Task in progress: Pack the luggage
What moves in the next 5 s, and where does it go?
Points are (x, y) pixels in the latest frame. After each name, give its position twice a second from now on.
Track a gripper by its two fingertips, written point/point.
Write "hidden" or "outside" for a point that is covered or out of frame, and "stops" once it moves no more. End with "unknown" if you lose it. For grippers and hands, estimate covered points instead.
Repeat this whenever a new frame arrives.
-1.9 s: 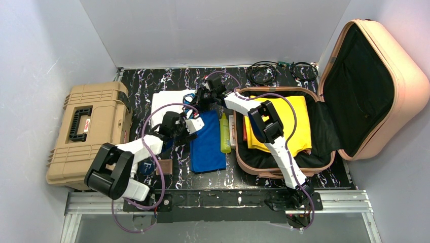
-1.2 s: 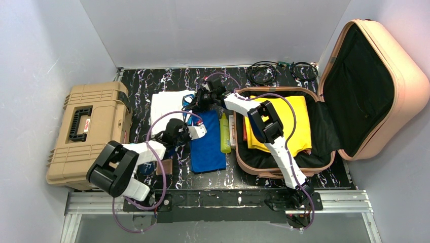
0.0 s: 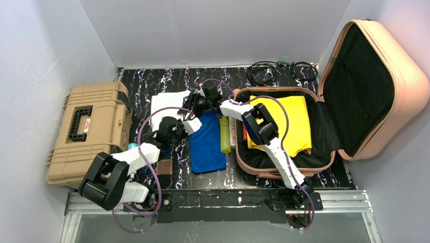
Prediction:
white shirt with blue print: (175, 113) (175, 113) (177, 111) (188, 111) (229, 120) (246, 122) (263, 124) (279, 125) (281, 125) stops
robot's left gripper: (183, 127)/(184, 128) (177, 121)/(187, 137) (158, 109)/(174, 121) (146, 116)/(164, 125) (145, 116)/(163, 126) (145, 112)/(164, 121) stops
robot's right gripper: (178, 113)/(182, 118) (180, 116)/(180, 117) (183, 109)/(184, 110) (188, 98)/(190, 99) (228, 110)/(229, 110) (258, 123)/(260, 123) (281, 127)/(283, 128) (291, 130)/(293, 131) (292, 131)/(294, 131) (292, 129)/(296, 130) (307, 109)/(319, 111)

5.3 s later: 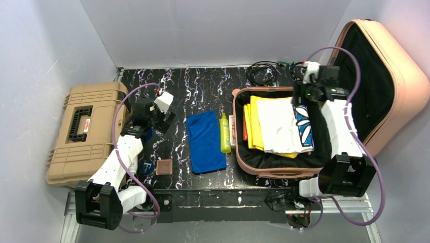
robot's right gripper: (292, 102)/(304, 101) (255, 111)/(265, 107) (255, 110)/(264, 106) (259, 112)/(262, 111) (261, 109)/(261, 109) (259, 102)/(259, 102) (255, 103)/(260, 101) (268, 114)/(268, 114) (263, 135)/(263, 135) (266, 133)/(266, 133) (260, 143)/(260, 143)

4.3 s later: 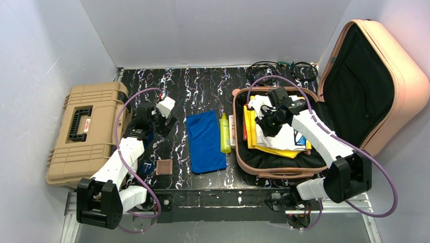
robot's left gripper: (149, 115)/(166, 125) (149, 115)/(167, 125) (149, 115)/(167, 126) (150, 115)/(167, 125) (150, 115)/(167, 126) (150, 115)/(167, 126) (151, 116)/(168, 127) (152, 117)/(169, 127) (164, 113)/(179, 125) (180, 110)/(194, 120) (184, 110)/(196, 121)
robot's right gripper: (265, 135)/(265, 135) (263, 140)/(263, 140) (266, 135)/(266, 135) (297, 140)/(297, 140) (307, 143)/(307, 143) (305, 123)/(308, 122) (280, 102)/(280, 102) (261, 102)/(261, 102) (252, 89)/(258, 85) (224, 96)/(231, 89) (225, 95)/(232, 89)

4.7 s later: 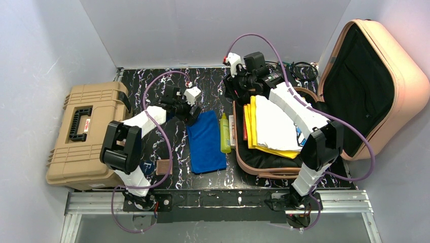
folded blue cloth: (206, 142) (202, 138) (197, 133) (193, 130) (193, 130) (193, 130) (193, 130) (193, 130) (190, 122) (179, 112) (179, 112)
robot's left gripper: (185, 110)/(197, 121) (180, 108)/(193, 118) (170, 105)/(185, 114) (159, 103)/(176, 110) (154, 103)/(171, 109) (152, 101)/(170, 107) (171, 93)/(186, 104) (193, 110)/(195, 113) (186, 106)/(187, 107) (165, 99)/(167, 100) (168, 92)/(184, 96)
robot's right gripper: (225, 95)/(232, 89) (225, 97)/(232, 90) (224, 98)/(230, 92) (209, 106)/(215, 100) (202, 120)/(208, 115) (200, 129)/(206, 124) (205, 114)/(212, 106) (219, 95)/(227, 87) (217, 96)/(224, 89) stops

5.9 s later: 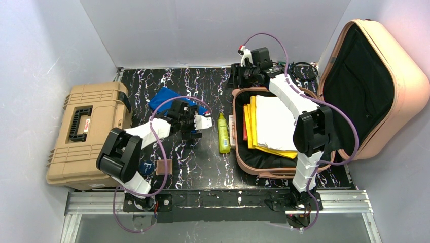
folded blue cloth: (177, 109) (177, 109) (177, 108) (176, 106) (176, 105) (175, 105) (172, 105) (171, 104) stops
robot's left gripper: (191, 115)/(193, 133) (193, 117)/(194, 133) (194, 129)/(194, 130) (189, 121)/(189, 122) (186, 115)/(187, 116) (183, 113)/(183, 114) (184, 115)/(184, 116) (183, 114)/(184, 115) (180, 114)/(181, 114) stops
robot's right gripper: (225, 87)/(233, 87) (223, 86)/(231, 85) (223, 86)/(230, 86) (227, 88)/(235, 83) (219, 121)/(217, 106) (207, 125)/(203, 112) (196, 124)/(193, 110) (190, 121)/(188, 108) (186, 120)/(185, 108) stops

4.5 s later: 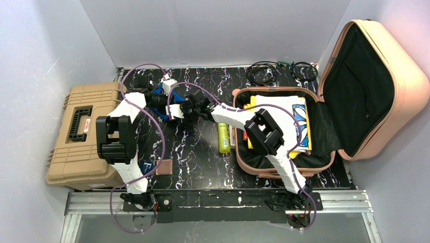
folded blue cloth: (169, 103) (169, 103) (169, 104) (169, 105) (169, 105) (168, 105) (167, 105) (181, 99) (201, 89) (233, 80) (263, 78)
robot's left gripper: (178, 113)/(179, 114) (179, 114)/(179, 114) (180, 115)/(181, 115) (181, 114)/(181, 115) (179, 114)/(179, 114) (178, 113)/(178, 113) (178, 112)/(178, 113) (169, 110)/(178, 111) (166, 104)/(176, 106) (167, 108)/(177, 110) (169, 108)/(177, 110)
robot's right gripper: (183, 120)/(181, 109) (184, 121)/(182, 109) (186, 118)/(184, 106) (186, 121)/(184, 109) (186, 119)/(184, 108) (184, 118)/(183, 107) (183, 114)/(182, 112) (186, 111)/(186, 111) (222, 82)/(222, 82) (252, 70)/(252, 70) (286, 78)/(286, 78)

